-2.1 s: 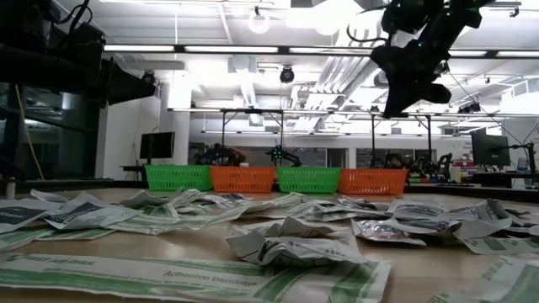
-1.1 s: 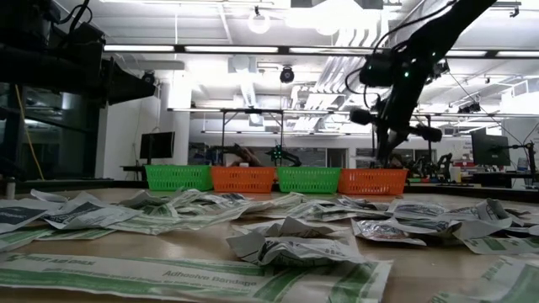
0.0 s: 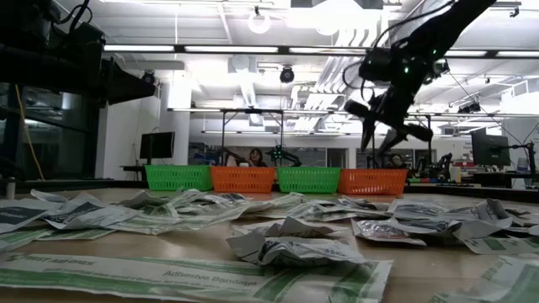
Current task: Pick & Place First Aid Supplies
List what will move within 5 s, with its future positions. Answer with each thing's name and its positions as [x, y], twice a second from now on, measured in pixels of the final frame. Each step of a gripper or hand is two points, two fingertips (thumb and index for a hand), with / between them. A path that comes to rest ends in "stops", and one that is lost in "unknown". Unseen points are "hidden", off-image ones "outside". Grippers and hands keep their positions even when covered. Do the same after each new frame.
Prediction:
robot's right gripper: [362, 151]/[374, 156] [388, 125]/[399, 131] [476, 111]/[487, 118] outside outside outside outside outside outside outside [406, 108]/[406, 109]

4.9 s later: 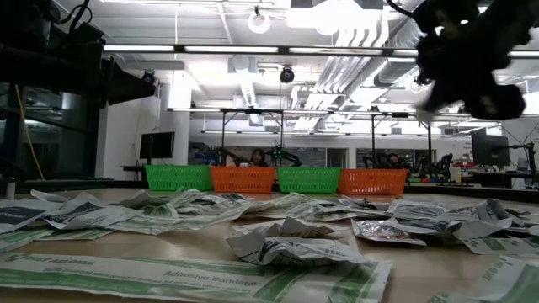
small white packet: [424, 114] [368, 109] [358, 141] [361, 167] hidden hidden hidden hidden hidden hidden hidden
robot's right gripper: [422, 111]/[422, 111] [371, 112]/[371, 112] [360, 142]/[360, 142] [362, 165]/[365, 165] [361, 165]/[374, 167] [354, 149]/[370, 154] [360, 142]/[375, 148] [394, 139]/[408, 149] [409, 134]/[431, 147] [438, 149]/[474, 162] [495, 166]/outside

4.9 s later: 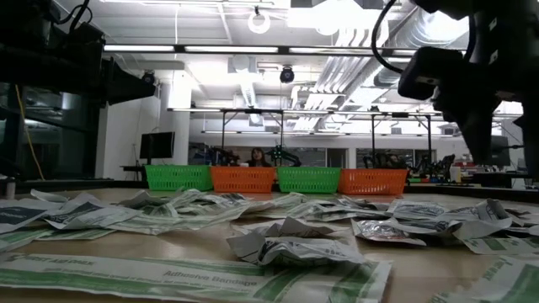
creased white packet: [524, 220] [524, 220] [524, 220] [524, 221] [517, 217] [485, 189] [419, 142] [397, 134] [380, 133] [366, 138] [369, 151]
human hand: outside outside outside outside outside outside [69, 178]/[78, 178] [71, 172]/[78, 173] [64, 163]/[67, 167] outside outside
robot's right gripper: [488, 163]/outside outside outside outside outside outside [421, 141]/[421, 141] [398, 134]/[398, 134] [376, 133]/[376, 133] [371, 139]/[371, 139] [374, 150]/[374, 150]

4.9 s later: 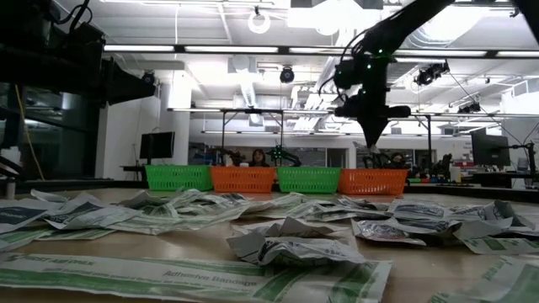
creased white packet: [367, 148] [376, 162] hidden hidden hidden hidden hidden hidden hidden hidden hidden
small grey printed sachet: [465, 211] [465, 211] [465, 211] [465, 211] [465, 211] [465, 211] [465, 211] [465, 211] [465, 211] [461, 207] [447, 197]
human hand: outside outside outside [68, 174]/[76, 176] [60, 175]/[67, 176] [52, 175]/[59, 176] [44, 173]/[51, 175] [33, 172]/[40, 175] outside outside outside
robot's right gripper: [372, 149]/[372, 149] [383, 163]/[383, 163] [380, 167]/[386, 166] [367, 155]/[378, 155] [377, 141]/[382, 146] [434, 152]/[426, 157] [486, 172]/[468, 176] [492, 187]/[466, 185] [492, 218]/[466, 210] [500, 230]/[480, 225] [481, 218]/[479, 218]

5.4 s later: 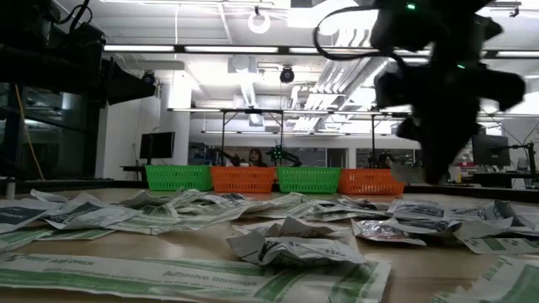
small grey printed sachet: [411, 174] [355, 130] [315, 117] [303, 147] hidden hidden hidden hidden hidden hidden hidden
robot's right gripper: [425, 181]/[425, 181] [340, 113]/[340, 113] [325, 128]/[325, 128] [309, 153]/[309, 153] [316, 168]/[316, 168] [320, 170]/[319, 170] [319, 152]/[319, 154] [313, 138]/[312, 141] [332, 117]/[327, 122] [394, 136]/[386, 141] [432, 172]/[420, 177]

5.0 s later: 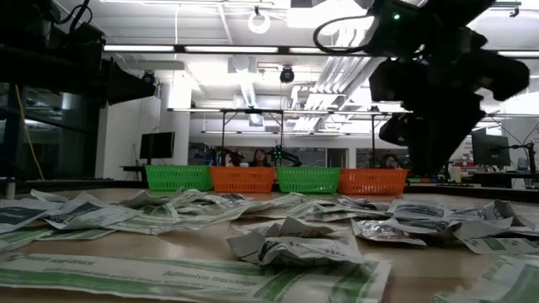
white packet with dark print: [418, 210] [417, 210] [409, 209] [410, 205] [416, 188] [374, 164] [344, 149] [325, 136] [331, 138] [345, 143] [361, 148]
robot's right gripper: [433, 174]/[420, 179] [450, 193]/[431, 193] [451, 225]/[430, 222] [439, 230]/[438, 230] [433, 180]/[433, 180] [386, 160]/[386, 160] [363, 151]/[363, 151] [339, 138]/[339, 138] [344, 141]/[344, 141] [362, 145]/[362, 145] [377, 146]/[377, 146]

